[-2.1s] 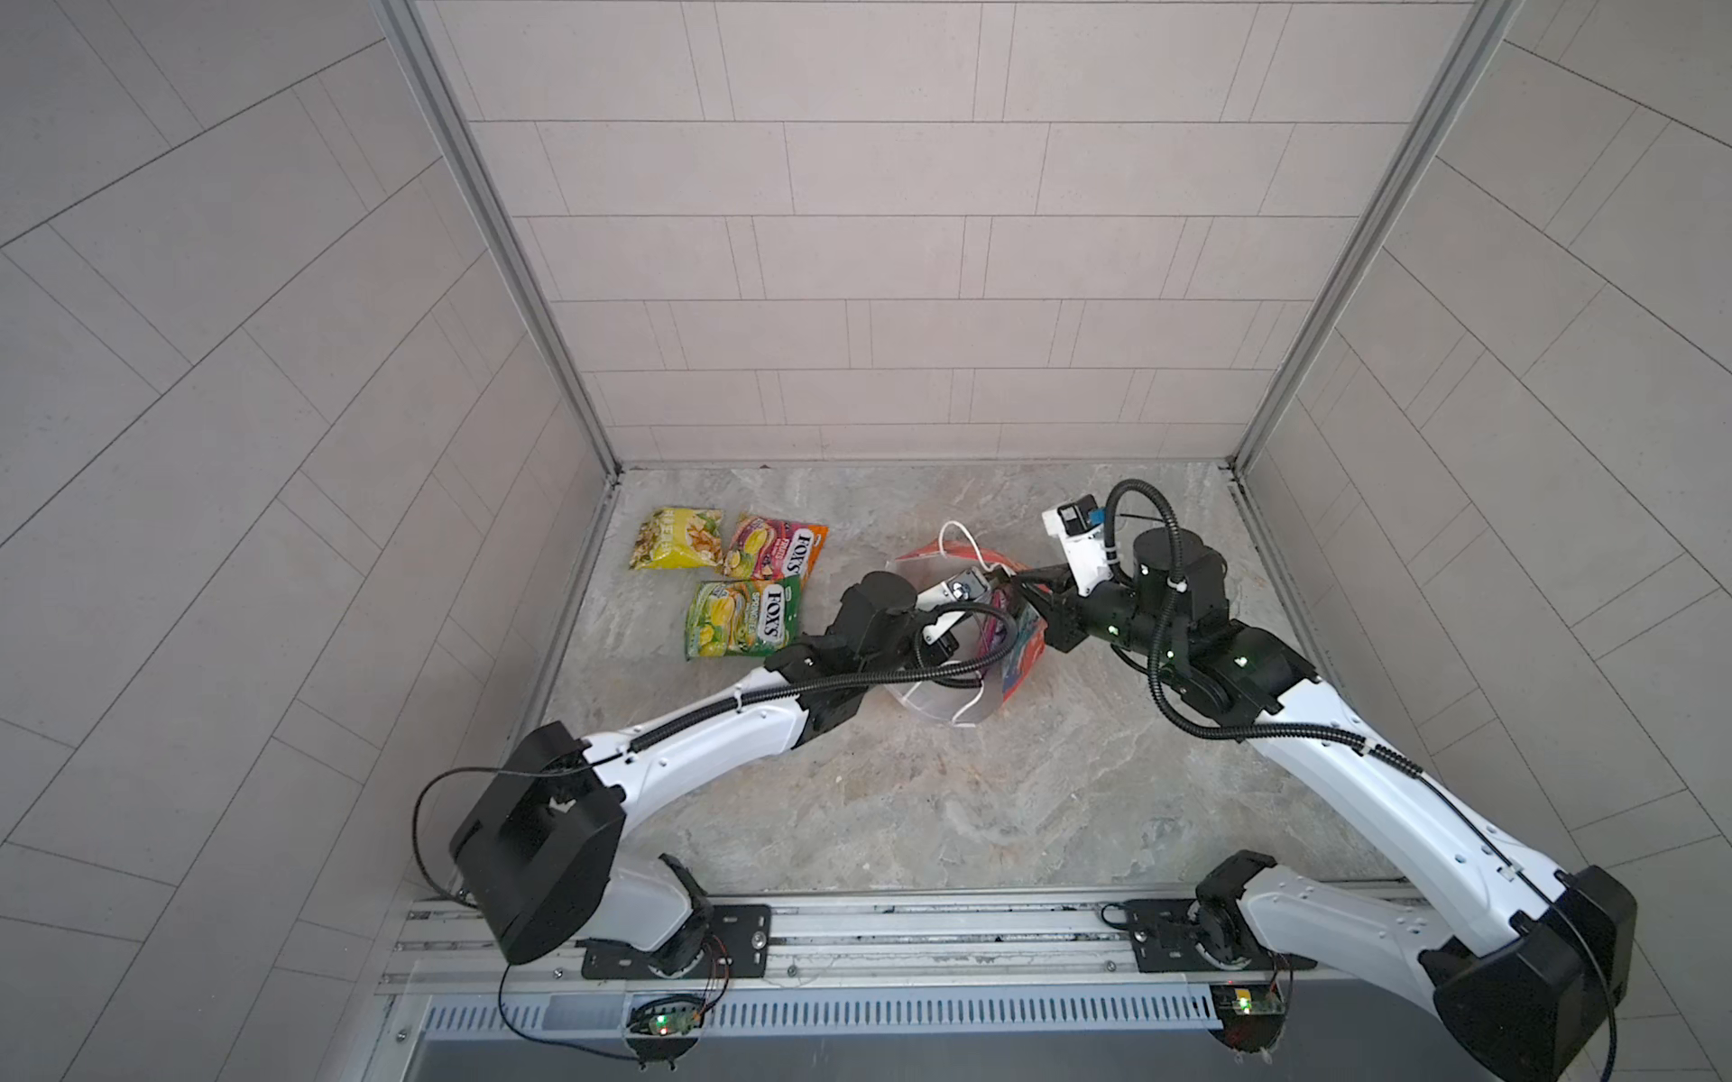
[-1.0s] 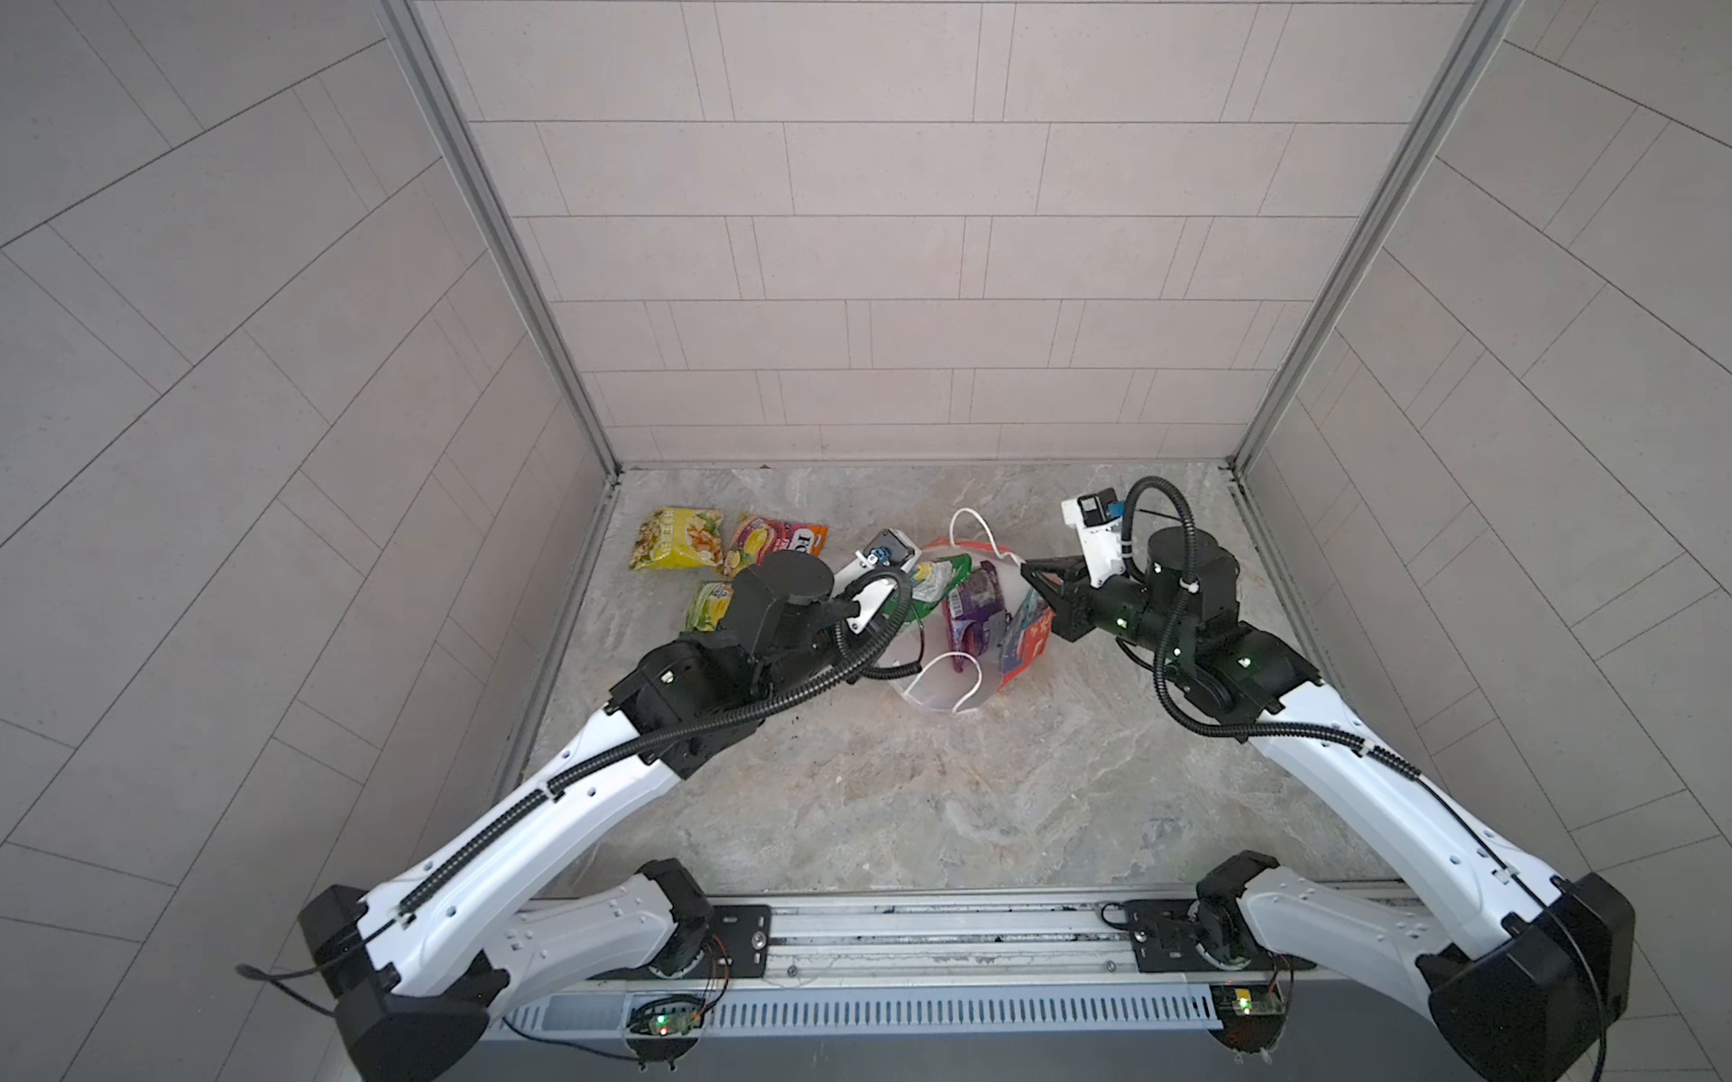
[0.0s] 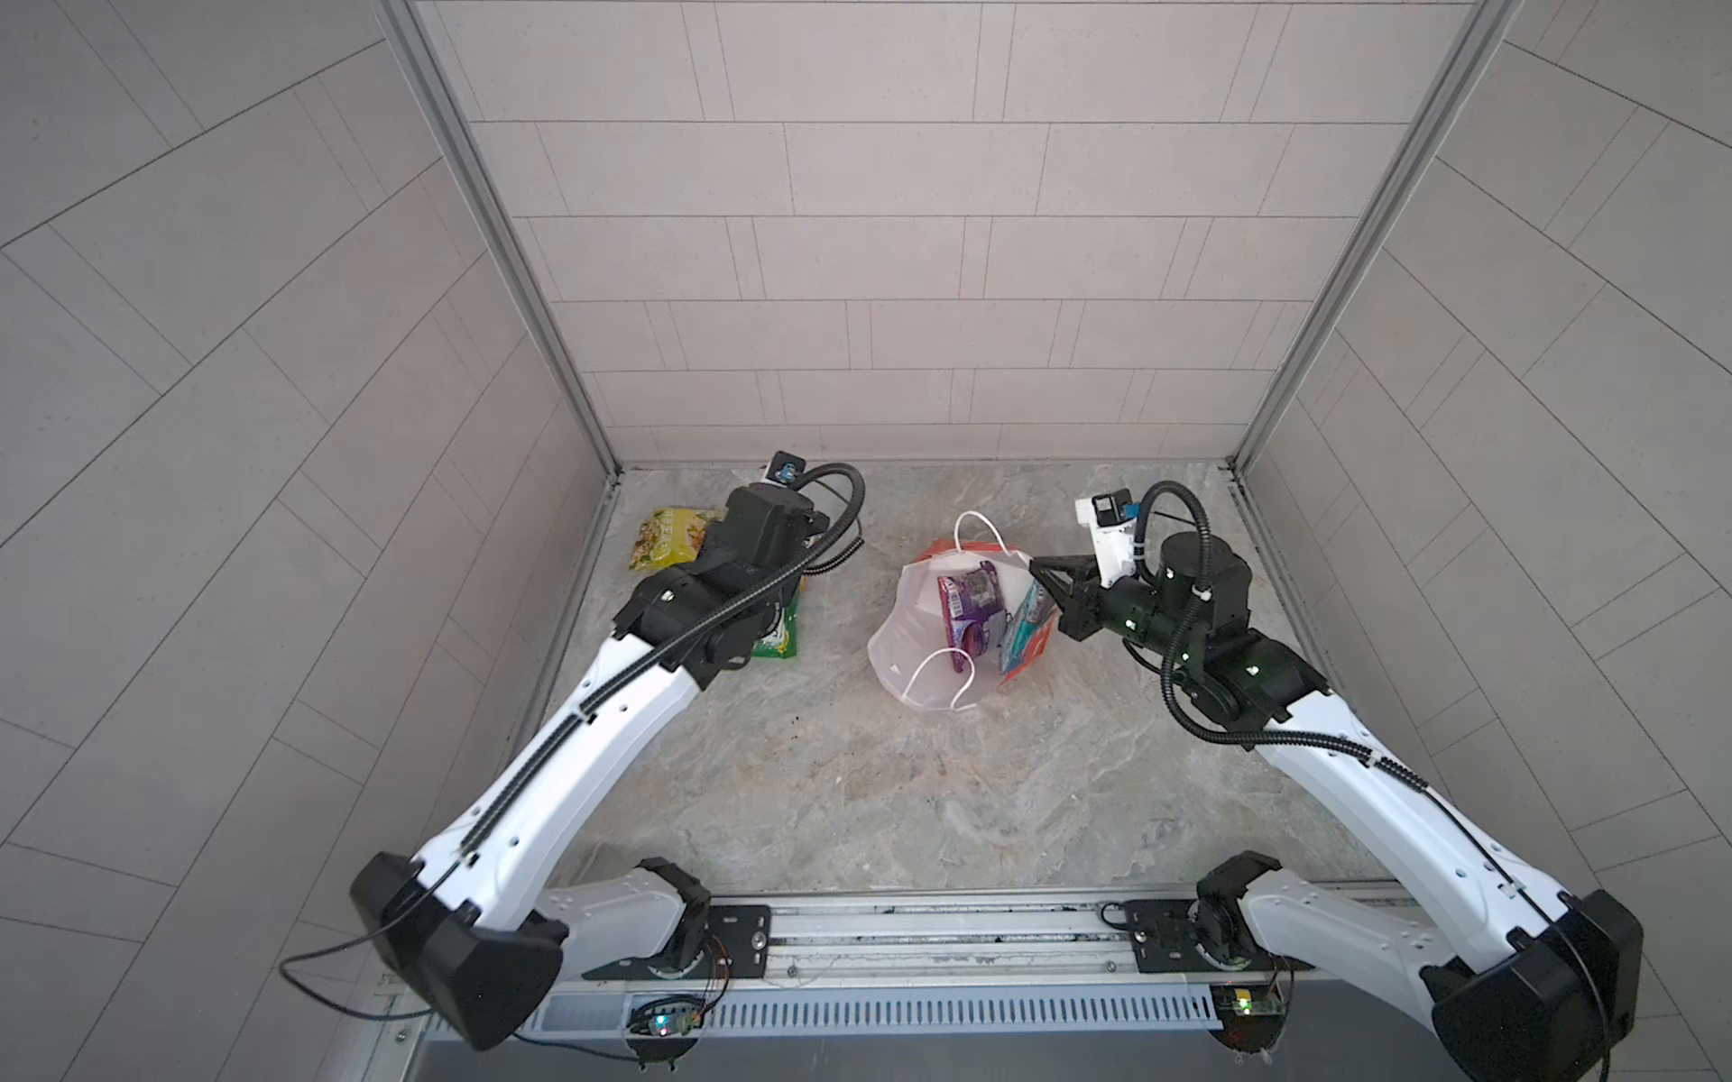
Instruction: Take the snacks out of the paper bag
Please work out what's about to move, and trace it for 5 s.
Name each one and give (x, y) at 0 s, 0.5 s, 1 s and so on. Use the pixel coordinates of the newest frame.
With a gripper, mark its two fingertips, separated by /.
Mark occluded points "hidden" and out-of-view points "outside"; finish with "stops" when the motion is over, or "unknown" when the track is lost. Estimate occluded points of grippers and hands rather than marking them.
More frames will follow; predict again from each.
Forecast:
left gripper: (809, 552)/(817, 557) (827, 559)/(838, 562) (847, 553)/(857, 556) (857, 549)/(868, 551) (863, 547)/(876, 550) (864, 544)/(888, 549) (865, 533)/(896, 538) (867, 525)/(891, 539) (870, 533)/(872, 567) (905, 580)/(895, 617) (930, 621)/(915, 656)

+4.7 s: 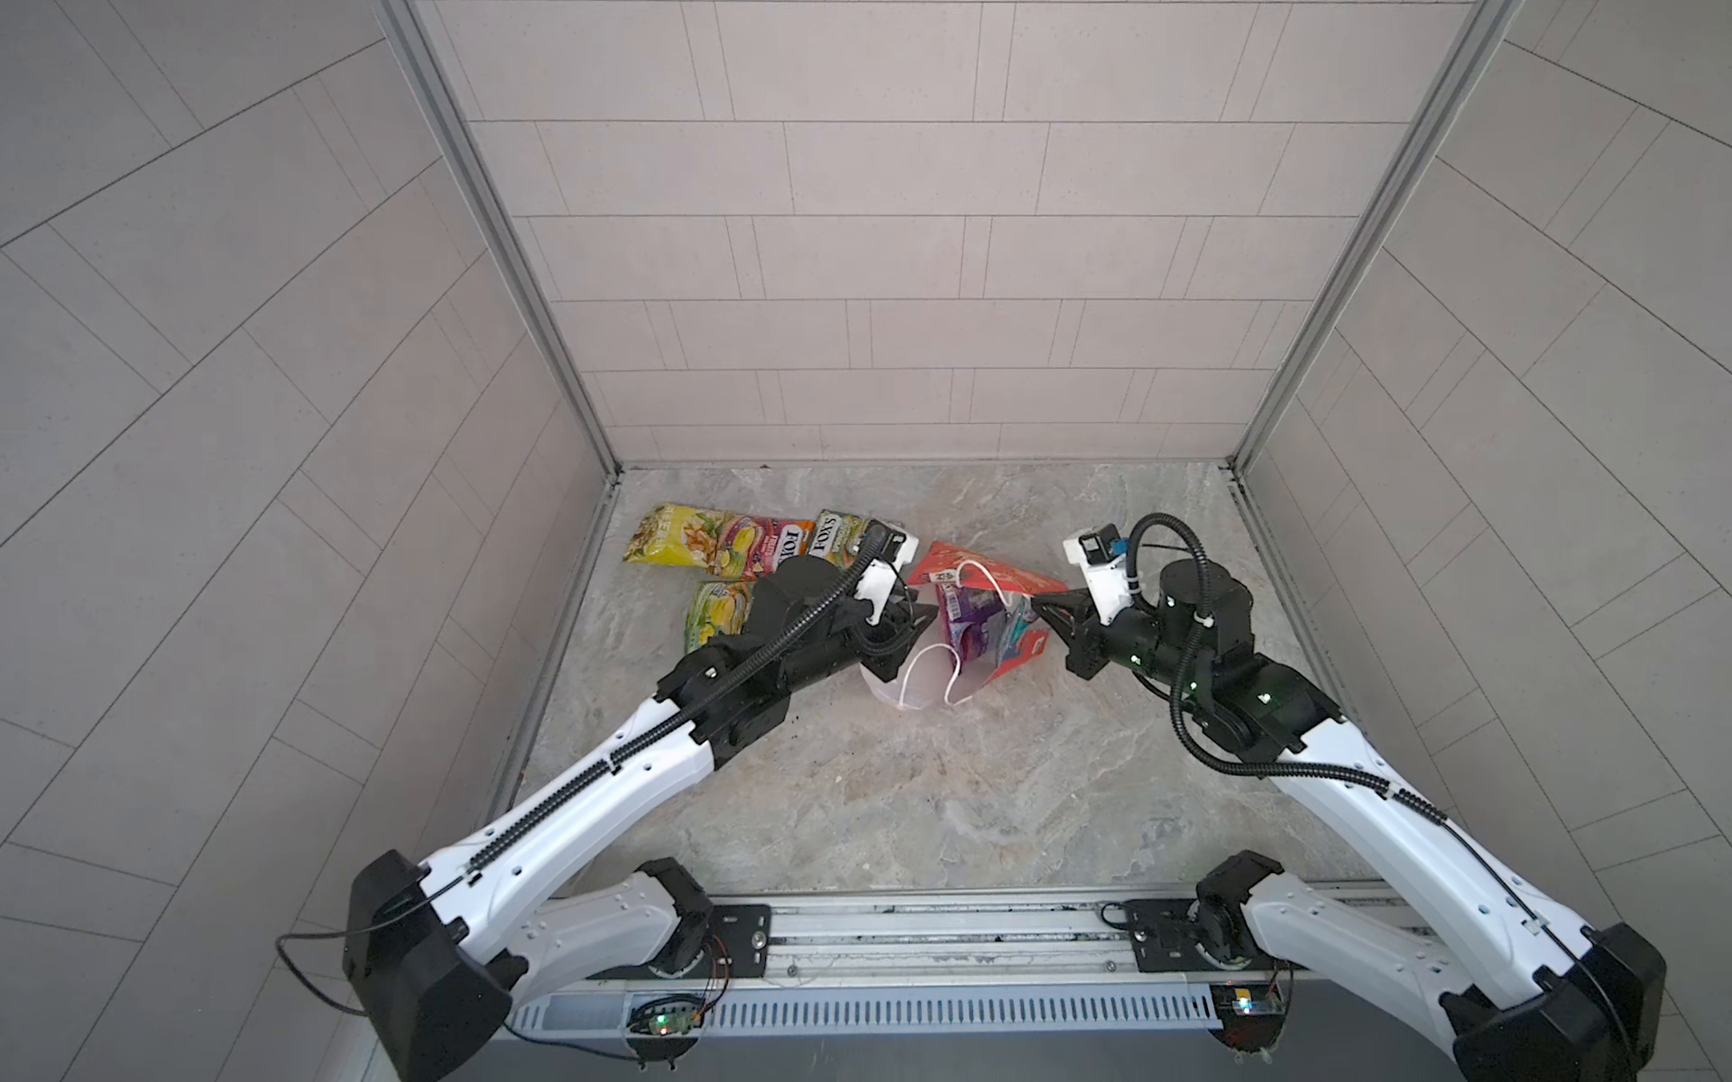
teal candy packet: (1012, 630) (1015, 628) (1015, 622) (1015, 619) (1018, 617) (1019, 615) (1020, 612) (1012, 611) (1000, 611) (993, 609) (994, 596)
left gripper: (926, 606)/(912, 641) (934, 630)/(917, 665) (949, 615)/(936, 650) (975, 622)/(961, 657) (982, 622)/(969, 657) (969, 619)/(957, 653) (975, 612)/(963, 647) (987, 609)/(976, 644) (990, 608)/(982, 644) (987, 602)/(984, 638) (986, 586)/(992, 615)
right gripper: (1028, 598)/(1031, 606) (1031, 590)/(1034, 598) (1031, 587)/(1034, 595) (1031, 581)/(1034, 589) (1034, 576)/(1036, 584) (1035, 575)/(1038, 583) (1036, 572)/(1039, 580) stops

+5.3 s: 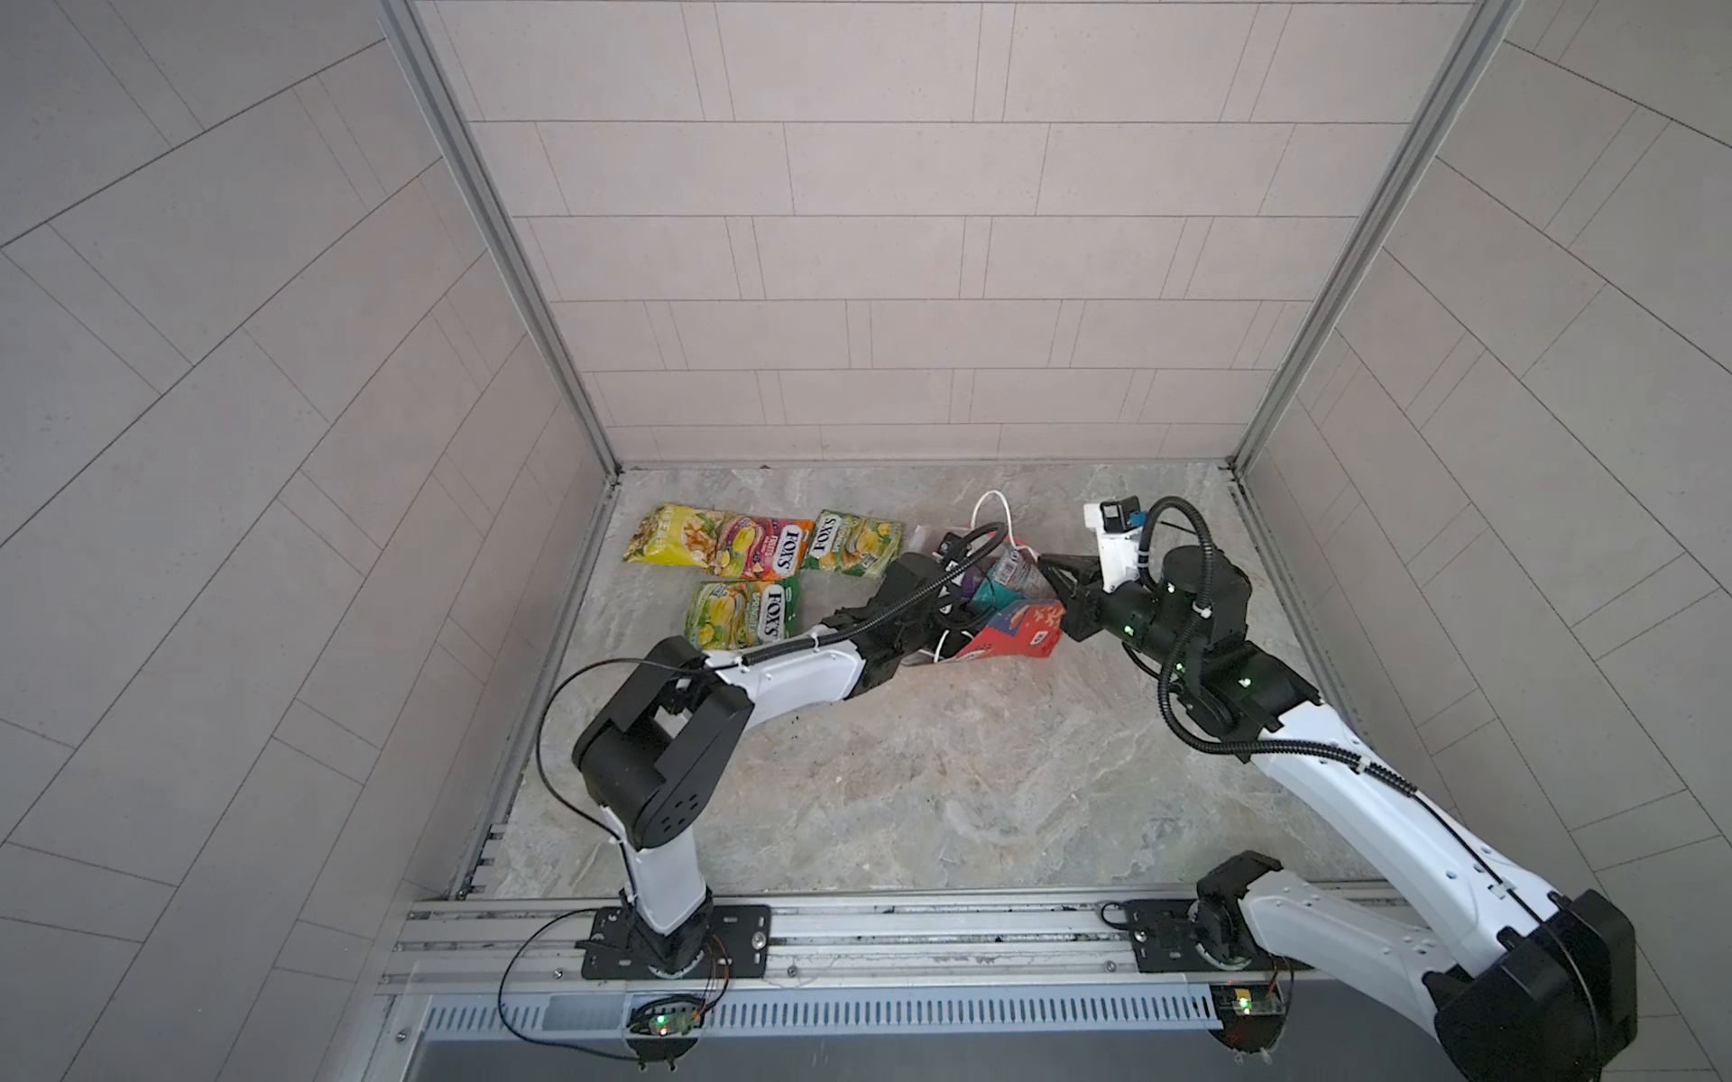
red paper bag: (982, 592) (986, 589) (990, 587) (991, 587) (991, 587) (994, 582) (996, 579) (996, 579) (1006, 577) stops
teal candy packet: (996, 590) (1002, 583) (1004, 579) (1000, 572) (999, 571) (1000, 572) (1004, 575) stops

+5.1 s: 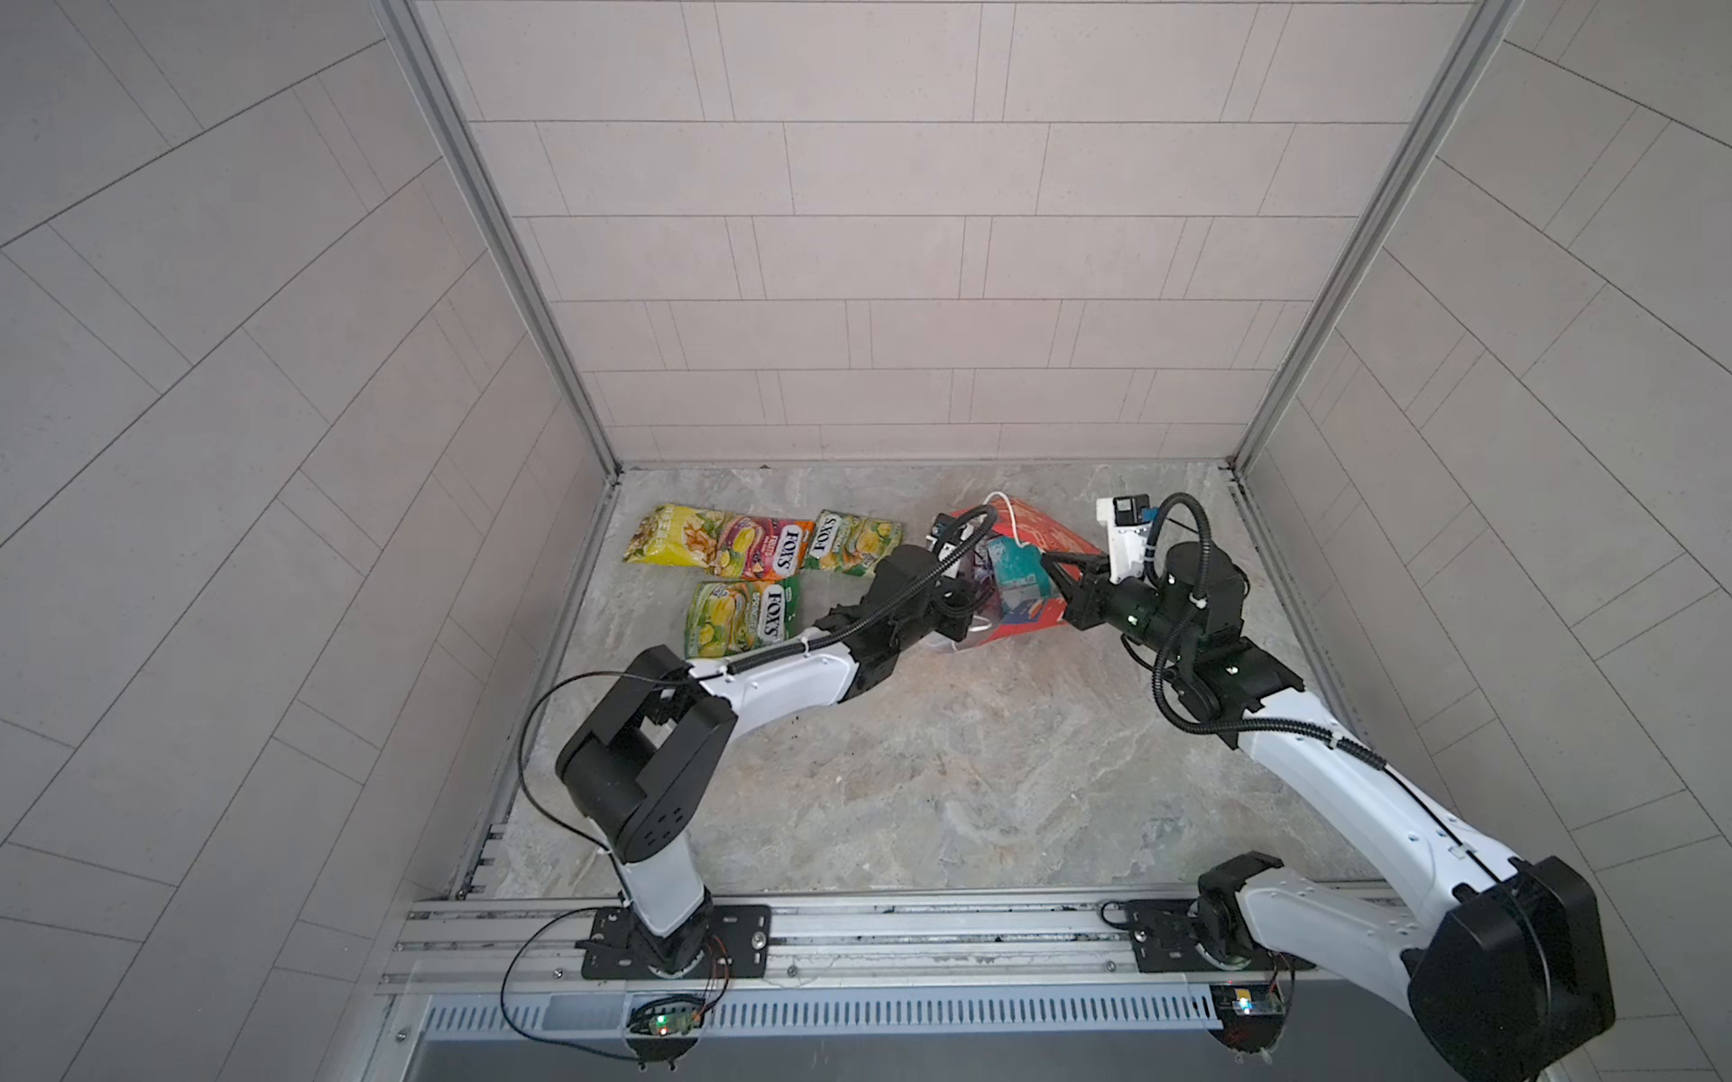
red paper bag: (1012, 573) (1010, 582) (1007, 591) (1006, 609) (1004, 611) (1004, 610) (1004, 609) (995, 615) (991, 614) (986, 606) (979, 599)
teal candy packet: (1015, 571) (1018, 587) (1022, 605) (1012, 636) hidden hidden hidden (999, 614) (996, 610) stops
purple snack packet: (985, 584) (986, 593) (987, 601) (988, 628) hidden hidden (988, 622) (974, 624) (969, 622) (969, 619) hidden
left gripper: (977, 582)/(977, 611) (950, 593)/(951, 622) (921, 606)/(923, 633) (897, 643)/(902, 665) (873, 641)/(879, 665) (872, 636)/(879, 657) (878, 630)/(885, 646) (884, 623)/(890, 634) (926, 599)/(924, 617) (968, 585)/(959, 613) (988, 586)/(977, 618)
right gripper: (1039, 555)/(1042, 563) (1045, 576)/(1048, 584) (1051, 599)/(1054, 607) (1046, 640)/(1043, 657) (1027, 663)/(1024, 682) (1012, 651)/(1011, 668) (997, 629)/(998, 643) (997, 599)/(1000, 611) (1007, 567)/(1009, 578) (1007, 543)/(1010, 554) (1007, 534)/(1010, 545)

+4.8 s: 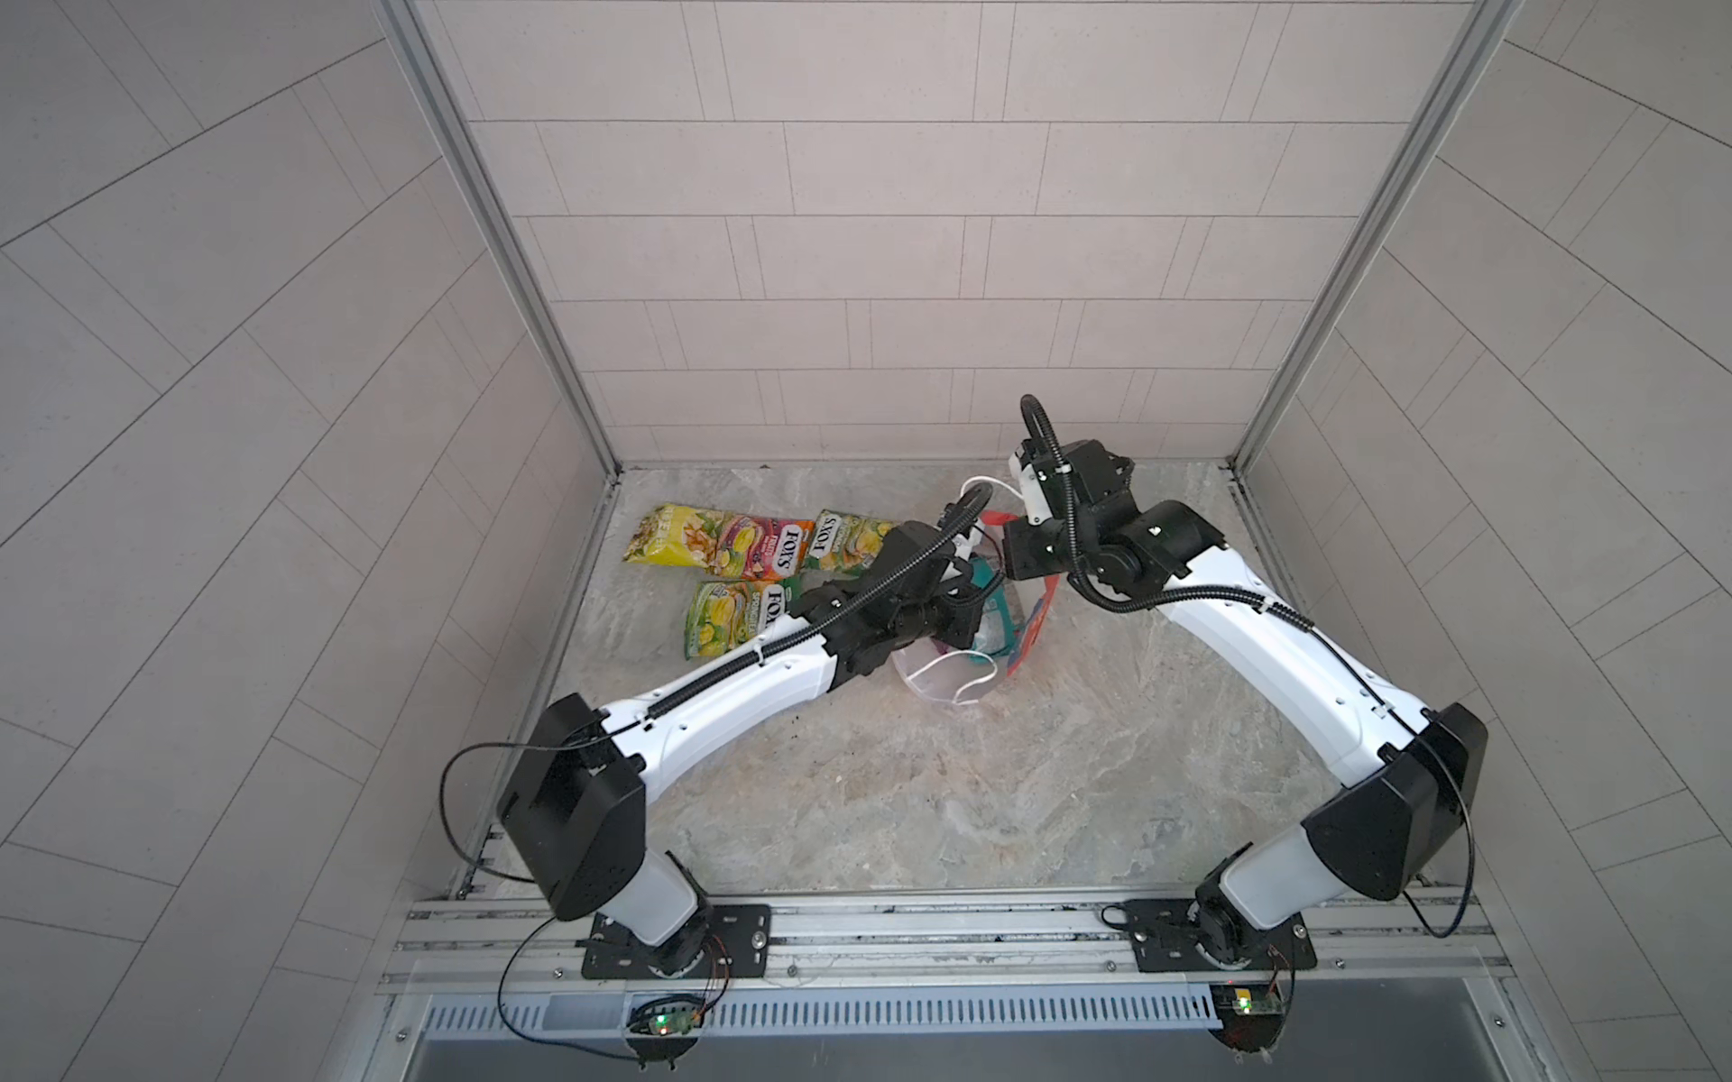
red paper bag: (980, 603) (977, 592) (978, 590) (979, 588) (979, 586) (978, 584) (977, 582) (978, 580) (979, 577) stops
teal candy packet: (985, 609) (985, 598) (987, 596) (990, 593) (991, 591) (992, 589) (993, 587) (987, 581) (979, 572) (961, 560) (842, 578)
left gripper: (988, 587)/(977, 619) (988, 584)/(977, 617) (990, 581)/(980, 613) (992, 578)/(984, 610) (994, 575)/(987, 604) (996, 573)/(991, 596) (998, 571)/(995, 589) (990, 568)/(988, 582) (979, 563)/(976, 575) (950, 563)/(947, 573) (828, 570)/(825, 583)
right gripper: (1004, 538)/(1007, 549) (1012, 527)/(1015, 538) (1011, 526)/(1014, 537) (1010, 525)/(1013, 536) (1010, 524)/(1013, 534) (1011, 522)/(1014, 532) (1012, 520)/(1015, 531) (1015, 518)/(1018, 529) (1019, 517)/(1022, 528) stops

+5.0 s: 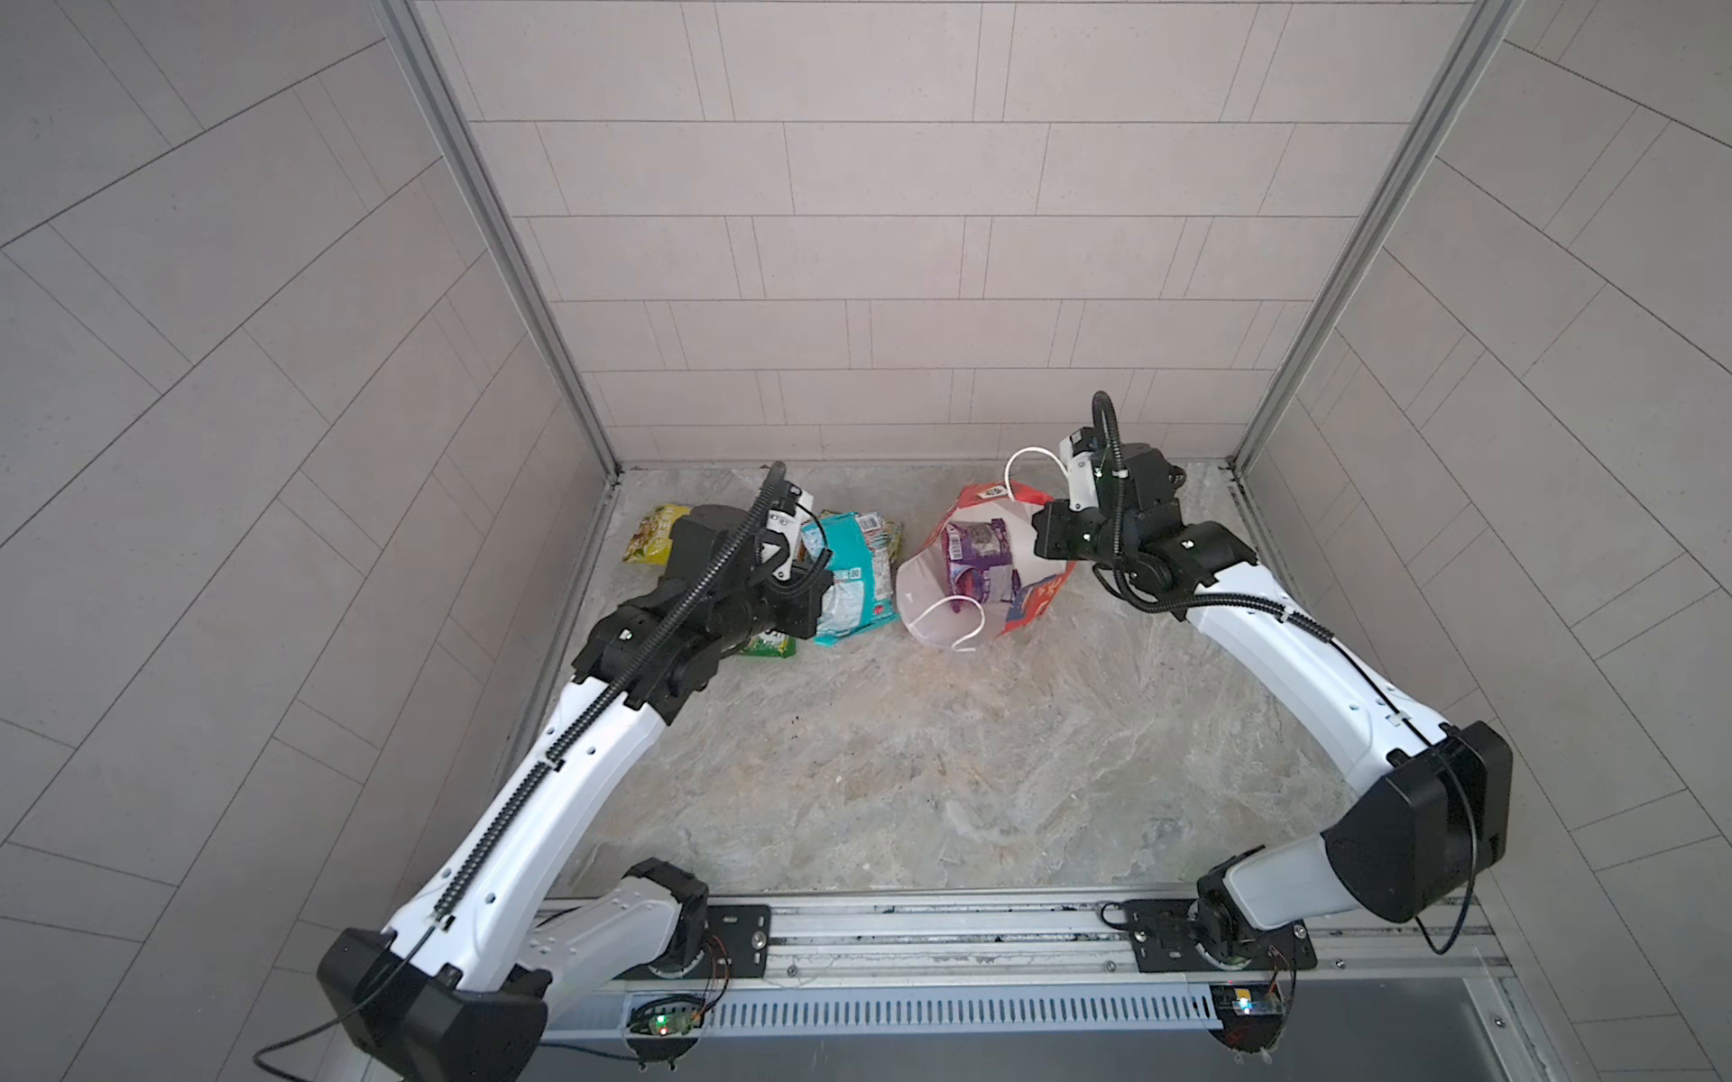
red paper bag: (985, 565) (990, 565) (1025, 565) (1061, 565) (1060, 567) (1056, 569) (1053, 571) (1041, 582) (1028, 595) (1012, 606) (982, 603)
teal candy packet: (847, 576) (779, 604) (787, 612) (800, 619) (811, 626) (823, 634) stops
purple snack packet: (980, 563) (980, 563) (1014, 559) (1050, 555) (1050, 558) (1047, 562) (1045, 565) (1032, 575) (1018, 586) (1001, 595) (964, 601)
left gripper: (831, 568)/(828, 582) (788, 596)/(787, 609) (810, 600)/(814, 610) (837, 603)/(845, 609) (857, 612)/(869, 618) (876, 621)/(893, 628) (896, 630)/(917, 638) (891, 605)/(901, 622) (886, 578)/(884, 605) (900, 564)/(885, 597) (961, 598)/(942, 633)
right gripper: (1031, 517)/(1034, 527) (1034, 517)/(1036, 527) (1059, 512)/(1062, 522) (1086, 506)/(1089, 517) (1087, 508)/(1090, 518) (1086, 509)/(1089, 520) (1085, 511)/(1088, 522) (1067, 521)/(1070, 532) (1048, 532)/(1051, 543) (1027, 541)/(1030, 552) (1012, 536)/(1015, 546)

